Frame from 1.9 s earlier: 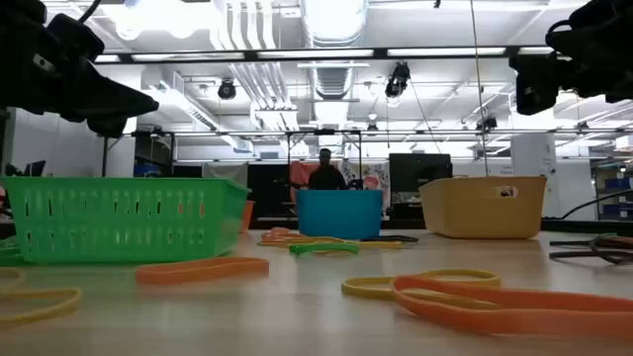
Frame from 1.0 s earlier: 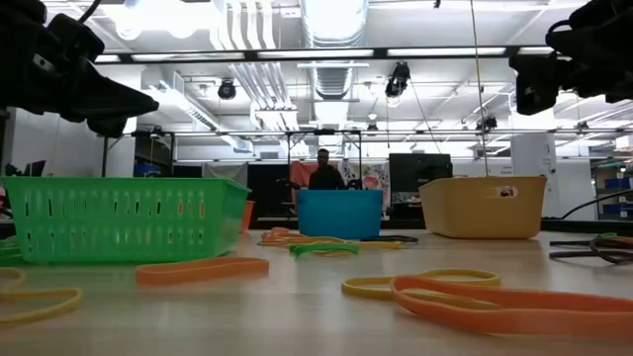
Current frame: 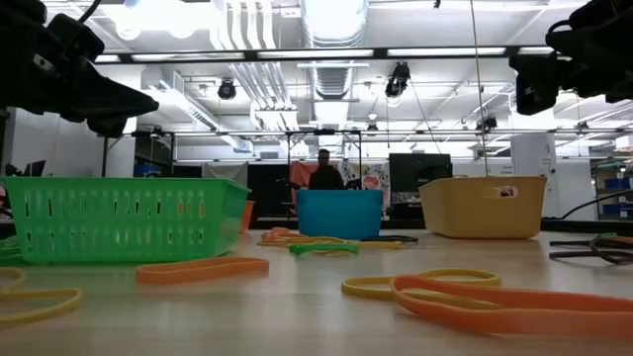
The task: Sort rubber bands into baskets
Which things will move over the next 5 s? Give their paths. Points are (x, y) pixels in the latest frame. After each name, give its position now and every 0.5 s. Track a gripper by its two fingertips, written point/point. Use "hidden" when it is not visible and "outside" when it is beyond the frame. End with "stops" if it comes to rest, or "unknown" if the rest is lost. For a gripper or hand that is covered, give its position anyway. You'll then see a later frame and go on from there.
robot's left gripper: (154, 106)/(152, 104) (154, 106)/(152, 104) (157, 105)/(155, 104) (164, 59)/(163, 55) (163, 47)/(160, 42) (183, 80)/(182, 77) (199, 99)/(198, 97) (205, 55)/(202, 52) (217, 68)/(214, 67) (211, 45)/(208, 43) (195, 28)/(191, 25)
robot's right gripper: (542, 58)/(512, 76) (542, 58)/(511, 77) (539, 25)/(510, 49) (494, 20)/(475, 46) (454, 41)/(444, 66) (448, 43)/(438, 71) (442, 87)/(434, 115) (422, 56)/(410, 88) (380, 69)/(374, 93) (348, 162)/(351, 170) (328, 228)/(335, 225)

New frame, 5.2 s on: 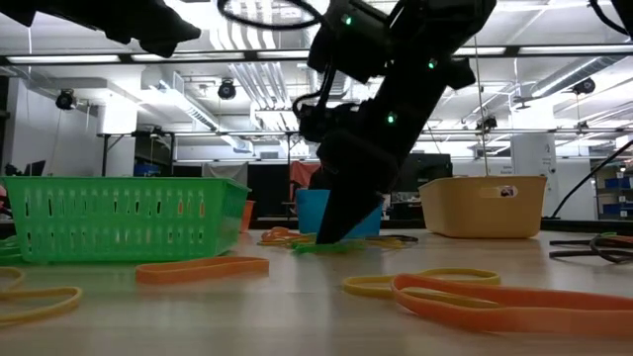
yellow rubber band: (316, 241) (318, 240) (315, 224) (320, 187) (343, 120) (334, 56) (323, 15) (309, 15) hidden (341, 25) hidden
knotted yellow rubber band: (338, 243) (338, 242) (337, 231) (320, 205) (379, 189) (368, 183) hidden (308, 64) hidden (340, 73) (309, 35)
orange rubber band: (284, 235) (284, 235) (286, 235) (294, 237) stops
robot's left gripper: (198, 33)/(194, 31) (201, 40)/(198, 38) (208, 52)/(205, 50) (208, 52)/(206, 50) (209, 52)/(206, 50) (210, 50)/(207, 48) (210, 49)/(207, 47) (220, 33)/(217, 30) (264, 44)/(252, 24) (294, 62)/(279, 35) (310, 63)/(287, 31)
robot's right gripper: (325, 243)/(332, 238) (329, 244)/(330, 244) (325, 205)/(325, 205) (344, 171)/(344, 171) (347, 80)/(347, 80) (328, 12)/(328, 12) outside outside outside stops

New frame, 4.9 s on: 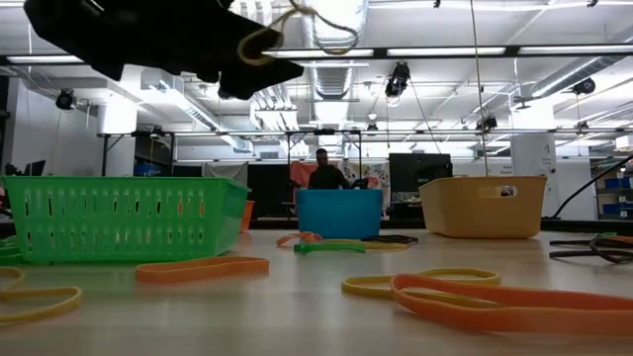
knotted yellow rubber band: (298, 30) (353, 56) (346, 59) (288, 47) (217, 32) (272, 119) (327, 206) (360, 258) stops
robot's left gripper: (302, 67)/(281, 38) (346, 56)/(336, 35) (341, 46)/(341, 46) outside (230, 29)/(230, 29) (305, 89)/(302, 86) (295, 56)/(279, 43) (228, 25)/(216, 9) (210, 30)/(198, 11) (211, 32)/(199, 14) (216, 50)/(206, 32)
robot's right gripper: outside outside outside outside outside outside (361, 11)/(361, 11) (350, 81)/(350, 81) (346, 131)/(346, 131) (333, 113)/(342, 115) (338, 28)/(334, 41)

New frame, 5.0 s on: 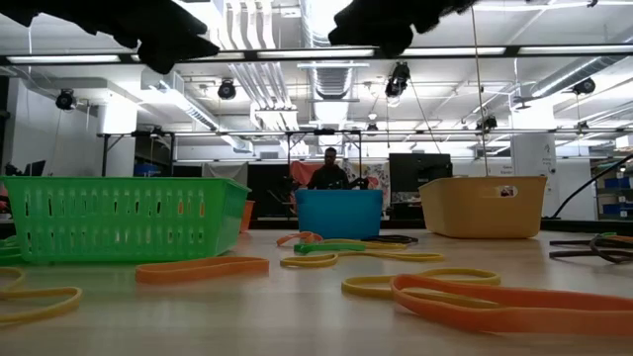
green rubber band: (12, 244) (12, 244) (12, 244) (12, 244) (12, 244) (12, 244) (25, 218) (46, 175) (69, 138) (33, 135) hidden
robot's left gripper: (216, 50)/(206, 32) (200, 81)/(193, 57) (122, 102)/(115, 83) (13, 114)/outside outside outside outside (45, 194)/(45, 194) (93, 110)/(93, 110) (53, 127)/(53, 127) (49, 148)/(47, 148)
robot's right gripper: (338, 28)/(334, 41) (377, 112)/(372, 118) (427, 118)/(421, 122) (410, 97)/(405, 103) (396, 89)/(392, 96) stops

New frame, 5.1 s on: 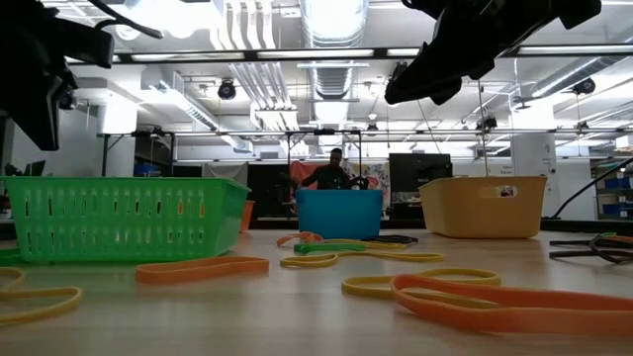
green rubber band: hidden (25, 245) (25, 245) (25, 245) (23, 245) (20, 244) (20, 244) (27, 233) (44, 205) (77, 160) (176, 45)
robot's left gripper: (50, 149)/(47, 149) (54, 208)/(52, 212) (40, 234)/(39, 239) (37, 237)/(36, 238) (68, 192)/(68, 192) (56, 195)/(57, 194) (29, 229)/(37, 232) (16, 243)/(18, 247) (19, 223)/(19, 223) (74, 156)/(74, 156) (186, 44)/(186, 44)
robot's right gripper: (393, 90)/(389, 97) (393, 90)/(389, 97) (393, 90)/(389, 97) (393, 91)/(389, 97) (394, 92)/(390, 99) (395, 94)/(391, 101) (395, 94)/(391, 102) (395, 94)/(391, 102) (395, 94)/(391, 102) (395, 95)/(392, 102) (368, 42)/(363, 52)

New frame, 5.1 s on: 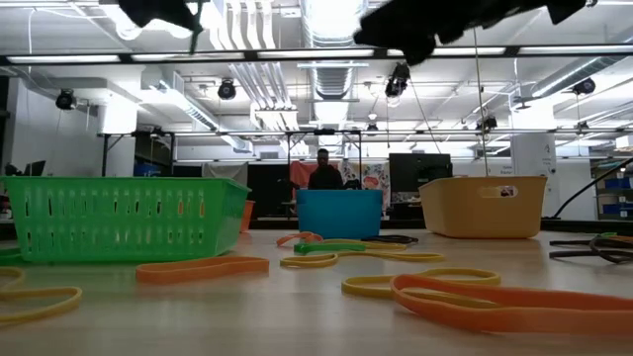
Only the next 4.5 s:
green rubber band: (196, 22) (252, 15) (276, 25) (278, 28) (309, 49) (401, 115) (469, 168) hidden hidden hidden
robot's left gripper: (204, 26)/(204, 26) (258, 14)/(258, 14) (280, 32)/(280, 32) (279, 33)/(279, 33) (262, 44)/(266, 40) (232, 70)/(234, 72) (235, 91)/(233, 90) (227, 108)/(225, 107) (155, 145)/(148, 138) (76, 163)/(59, 156)
robot's right gripper: (358, 23)/(354, 34) outside (272, 1)/(282, 7) (278, 7)/(280, 8) (291, 15)/(291, 15) (431, 128)/(431, 128) (463, 166)/(464, 166) (458, 166)/(467, 165) (420, 144)/(428, 146) (414, 135)/(419, 138)

